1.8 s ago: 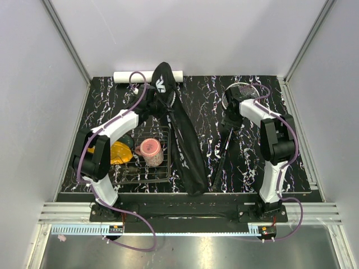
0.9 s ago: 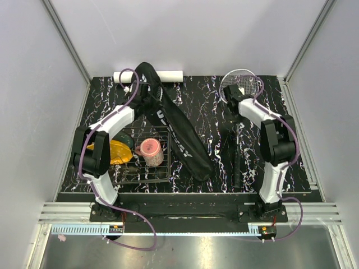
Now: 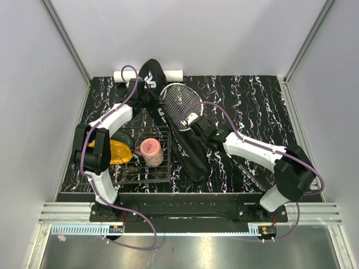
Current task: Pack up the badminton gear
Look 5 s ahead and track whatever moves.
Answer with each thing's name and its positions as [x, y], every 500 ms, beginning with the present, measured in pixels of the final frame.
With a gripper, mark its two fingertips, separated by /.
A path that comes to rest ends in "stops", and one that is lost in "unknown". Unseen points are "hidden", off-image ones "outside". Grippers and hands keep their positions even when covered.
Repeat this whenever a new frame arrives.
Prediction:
black racket bag: [174, 122] [177, 116] [181, 120] [185, 123] [192, 135] [191, 132] [197, 133] [200, 135] [201, 136] stops
white-framed badminton racket: [203, 127] [195, 122] [187, 111] [183, 113] [190, 123] [190, 121] [196, 123] [200, 126] [201, 127] stops
white-framed badminton racket: hidden hidden [176, 113] [181, 115] [189, 123] [189, 121] [195, 123] [198, 126] [200, 127] stops
robot's left gripper: [165, 103]/[165, 103] [173, 100]/[173, 100] [178, 106]/[178, 106] [179, 106]/[179, 106] [187, 114]/[187, 114] [187, 113]/[187, 113] [187, 116]/[187, 116] [193, 129]/[195, 128] [197, 130]/[197, 130] stops
robot's right gripper: [212, 138]/[212, 138] [201, 133]/[201, 133] [190, 121]/[190, 121] [182, 116]/[182, 116] [196, 126]/[208, 123] [201, 144]/[210, 143] [202, 131]/[202, 131] [204, 133]/[204, 133] [210, 136]/[220, 137] [199, 149]/[204, 149] [200, 166]/[203, 166]

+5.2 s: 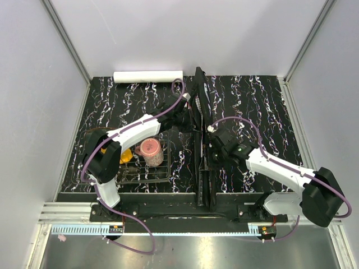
black racket bag: [203, 138] [203, 140] [202, 141] [202, 142] [202, 141] [202, 142] [203, 140] [204, 139] [205, 140] [205, 140] [195, 134]
white-framed badminton racket: [203, 128] [201, 129] [200, 130] [200, 131] [201, 131] [201, 131] [201, 130] [200, 129] [200, 130] [201, 129] [192, 123]
white-framed badminton racket: [201, 128] [200, 129] [199, 130] [199, 131] [199, 131] [199, 131] [199, 130] [199, 129] [199, 130] [200, 129] [191, 123]
robot's left gripper: [199, 130]/[199, 130] [199, 132]/[199, 132] [195, 134]/[195, 134] [195, 136]/[195, 136] [198, 134]/[198, 134] [195, 135]/[195, 135] [191, 136]/[191, 136] [192, 135]/[192, 135] [194, 136]/[194, 136] [194, 134]/[194, 134] [188, 122]/[188, 122]
robot's right gripper: [200, 169]/[205, 169] [201, 170]/[204, 170] [203, 171]/[206, 171] [202, 173]/[207, 172] [202, 178]/[207, 177] [209, 176]/[209, 176] [213, 172]/[213, 172] [215, 172]/[223, 172] [205, 167]/[211, 166] [197, 169]/[203, 167] [194, 181]/[197, 180]

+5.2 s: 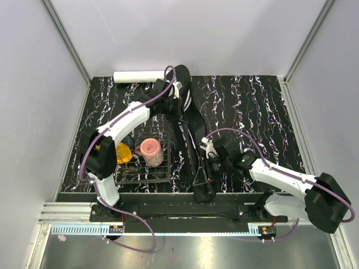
black racket bag: [190, 132] [189, 136] [190, 136] [190, 137] [188, 137] [181, 132] stops
robot's left gripper: [187, 121]/[187, 121] [187, 126]/[187, 126] [187, 125]/[187, 125] [187, 125]/[187, 125] [185, 124]/[185, 124] [181, 129]/[186, 128] [188, 143]/[201, 141] [200, 147]/[205, 146] [201, 146]/[201, 146] stops
robot's right gripper: [194, 184]/[197, 183] [193, 155]/[203, 153] [191, 161]/[196, 159] [192, 178]/[196, 177] [192, 185]/[192, 185] [206, 171]/[206, 171] [206, 166]/[206, 166] [204, 167]/[204, 167] [209, 153]/[219, 153] [209, 163]/[215, 164] [206, 165]/[213, 165]

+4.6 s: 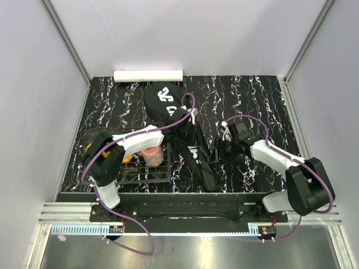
black racket bag: [181, 129] [181, 129] [182, 129] [183, 129] [184, 130] [184, 131] [184, 131] [186, 131] [199, 132] [194, 140] [190, 138]
robot's left gripper: [201, 145]/[201, 145] [202, 146]/[202, 146] [202, 146]/[202, 146] [205, 147]/[205, 147] [201, 147]/[208, 146] [174, 119]/[184, 117] [174, 120]/[183, 118] [177, 114]/[185, 111] [176, 107]/[181, 100] [170, 98]/[176, 89] [162, 90]/[168, 77]
robot's right gripper: [208, 163]/[214, 164] [208, 166]/[215, 166] [204, 167]/[205, 167] [205, 159]/[214, 162] [209, 119]/[219, 124] [200, 118]/[208, 121] [190, 123]/[192, 124] [198, 120]/[198, 120] [202, 120]/[202, 120] [194, 126]/[194, 126] [188, 123]/[188, 123]

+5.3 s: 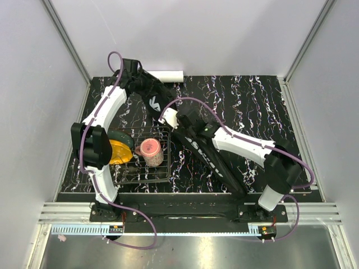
black racket bag: [187, 137] [188, 141] [189, 145] [190, 148] [190, 148] [190, 148] [190, 148] [190, 148] [190, 148] [190, 148] [181, 139]
robot's left gripper: [157, 92]/[161, 84] [157, 93]/[157, 93] [156, 98]/[156, 98] [154, 102]/[154, 102] [153, 103]/[153, 103] [152, 103]/[152, 103] [153, 103]/[153, 103] [153, 103]/[153, 103] [151, 103]/[151, 103] [149, 104]/[149, 104] [134, 96]/[134, 96]
robot's right gripper: [186, 126]/[186, 126] [186, 130]/[186, 129] [175, 127]/[187, 119] [170, 110]/[173, 111] [170, 115]/[173, 114] [165, 119]/[168, 118] [164, 119]/[167, 116] [163, 119]/[165, 117] [165, 118]/[165, 118] [169, 123]/[169, 123] [177, 137]/[179, 136]

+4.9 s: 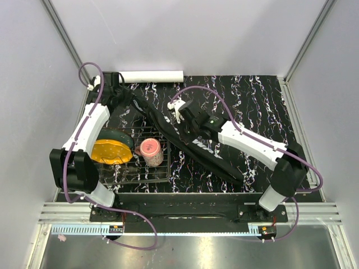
black racket bag: [181, 139] [183, 142] [183, 142] [183, 142] [184, 143] [185, 143] stops
robot's left gripper: [134, 97]/[134, 97] [135, 100]/[135, 100] [136, 100]/[136, 100] [137, 101]/[137, 101] [137, 101]/[137, 101] [141, 111]/[146, 101] [148, 109]/[148, 108] stops
robot's right gripper: [181, 139]/[181, 139] [161, 112]/[166, 110] [157, 111]/[161, 110] [153, 121]/[156, 118] [157, 118]/[157, 118] [157, 119]/[157, 119] [153, 122]/[159, 117] [156, 115]/[159, 113] [156, 120]/[158, 117] [155, 121]/[157, 120] [154, 120]/[155, 119]

